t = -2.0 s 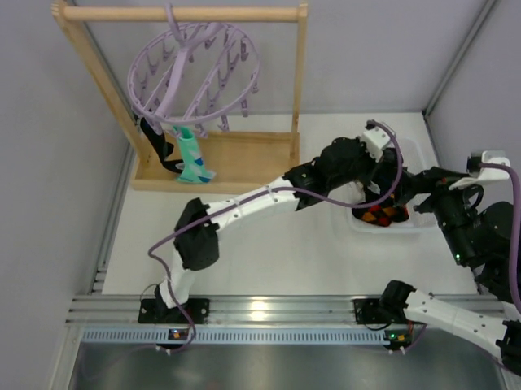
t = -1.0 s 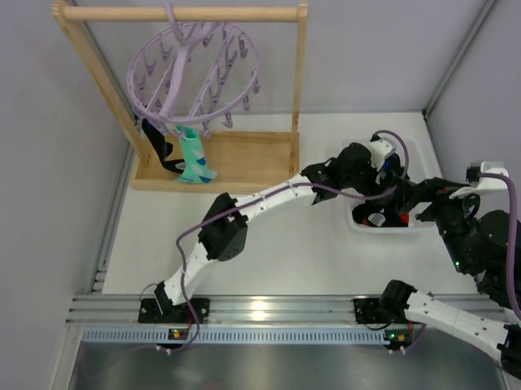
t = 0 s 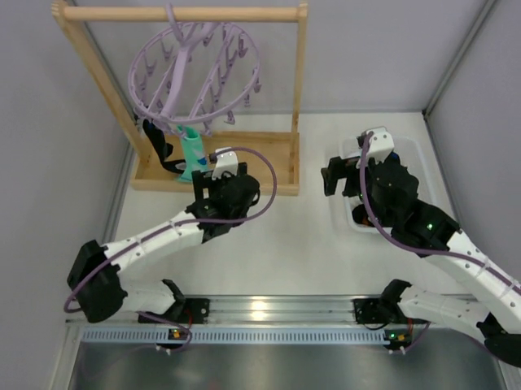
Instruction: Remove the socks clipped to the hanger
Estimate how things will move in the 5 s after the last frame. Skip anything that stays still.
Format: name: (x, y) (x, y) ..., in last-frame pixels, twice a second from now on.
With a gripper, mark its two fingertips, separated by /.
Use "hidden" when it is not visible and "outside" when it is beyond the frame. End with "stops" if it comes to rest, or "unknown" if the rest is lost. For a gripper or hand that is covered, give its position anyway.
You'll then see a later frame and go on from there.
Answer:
teal patterned sock: (193, 158) (190, 157) (201, 154) (211, 157) (216, 162) (217, 164) stops
black sock with blue and grey marks: (163, 150) (161, 149) (167, 153) (172, 158) (176, 160) stops
robot's left gripper: (200, 181)/(230, 175) (189, 166)/(211, 158) (205, 171)/(205, 171) (222, 180)/(222, 180) (224, 180)/(224, 180) (229, 182)/(229, 182) (229, 182)/(229, 182) (234, 187)/(234, 187) (231, 189)/(231, 189) (235, 186)/(235, 186) (237, 184)/(237, 184)
robot's right gripper: (324, 168)/(357, 160) (313, 175)/(344, 163) (291, 174)/(314, 160) (216, 139)/(238, 121) (194, 145)/(214, 127) (198, 140)/(217, 122) (200, 129)/(209, 121) (198, 131)/(206, 123) (196, 132)/(204, 125) (192, 136)/(207, 123) (195, 134)/(214, 117)

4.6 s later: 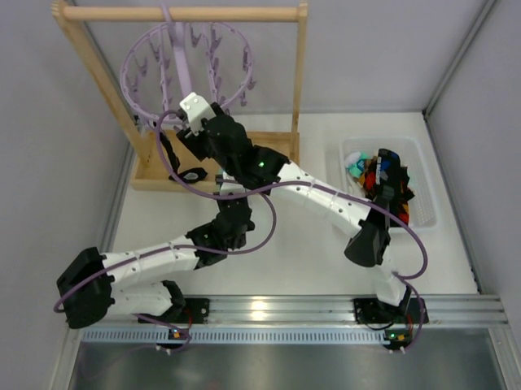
teal patterned sock: (218, 165) (219, 166) (219, 167) (231, 180) (252, 202) (296, 176) (363, 153) (374, 188) (369, 189) (365, 183) (364, 182)
robot's left gripper: (235, 186)/(235, 186) (237, 184)/(237, 184) (240, 185)/(240, 185) (241, 201)/(241, 201) (253, 204)/(253, 204) (306, 183)/(306, 183) (389, 155)/(389, 155) (379, 195)/(380, 197) (369, 174)/(390, 192) (300, 169)/(328, 182) (183, 188)/(213, 182)
robot's right gripper: (192, 138)/(210, 122) (197, 132)/(214, 117) (204, 125)/(210, 119) (200, 127)/(206, 121) (226, 154)/(245, 138) (360, 154)/(393, 152) (416, 176)/(449, 181) (414, 179)/(447, 183) (409, 179)/(441, 182) (391, 179)/(429, 181) (351, 175)/(389, 172)

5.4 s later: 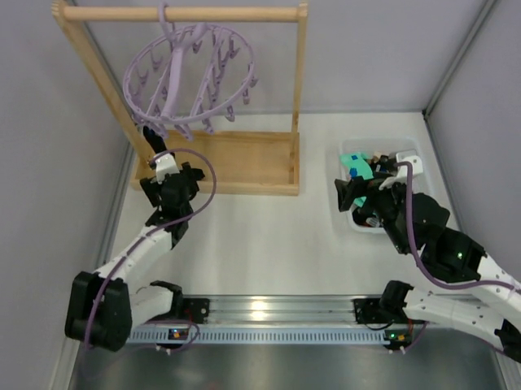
purple round clip hanger: (188, 75) (189, 75) (183, 79) (195, 75) (182, 80) (176, 79) (182, 77) (184, 76) (181, 78) (177, 77) (182, 75)
black sock with blue and grey marks: (168, 157) (166, 153) (184, 149) (215, 153) (239, 166) (253, 165) (256, 163) (254, 166) (253, 167) (253, 167) (258, 173)
robot's left gripper: (157, 187)/(184, 176) (160, 174)/(173, 168) (182, 158)/(182, 158) (237, 177)/(237, 177) (251, 192)/(251, 192) (253, 193)/(253, 193) (260, 194)/(260, 194) (261, 195)/(261, 195) (262, 195)/(262, 195) (263, 196)/(263, 196) (263, 203)/(263, 203)
robot's right gripper: (337, 178)/(373, 171) (324, 187)/(358, 175) (312, 188)/(345, 175) (295, 172)/(324, 154) (243, 169)/(269, 148) (225, 136)/(250, 120) (226, 128)/(246, 115) (219, 131)/(237, 117) (212, 129)/(230, 115) (218, 117)/(225, 112) (219, 116)/(224, 112)

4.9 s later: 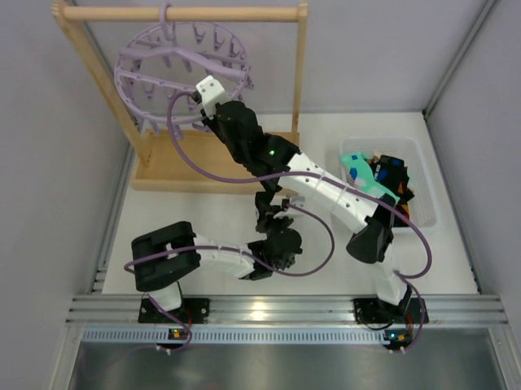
black sock with blue and grey marks: (256, 171) (274, 193) (305, 237) (356, 205) (380, 191) (373, 196) stops
robot's left gripper: (263, 202)/(263, 202) (267, 212)/(267, 212) (303, 224)/(303, 224) (360, 180)/(360, 180) (376, 162)/(376, 162) (381, 188)/(382, 188) (376, 167)/(396, 184) (302, 152)/(330, 161) (206, 173)/(239, 171) (163, 197)/(197, 195) (141, 204)/(172, 195)
robot's right gripper: (219, 116)/(224, 112) (217, 126)/(236, 113) (316, 147)/(351, 135) (399, 172)/(438, 172) (407, 182)/(445, 183) (391, 189)/(428, 187) (391, 189)/(427, 187) (388, 186)/(426, 183) (357, 180)/(392, 178) (373, 194)/(409, 195) (373, 195)/(409, 195)

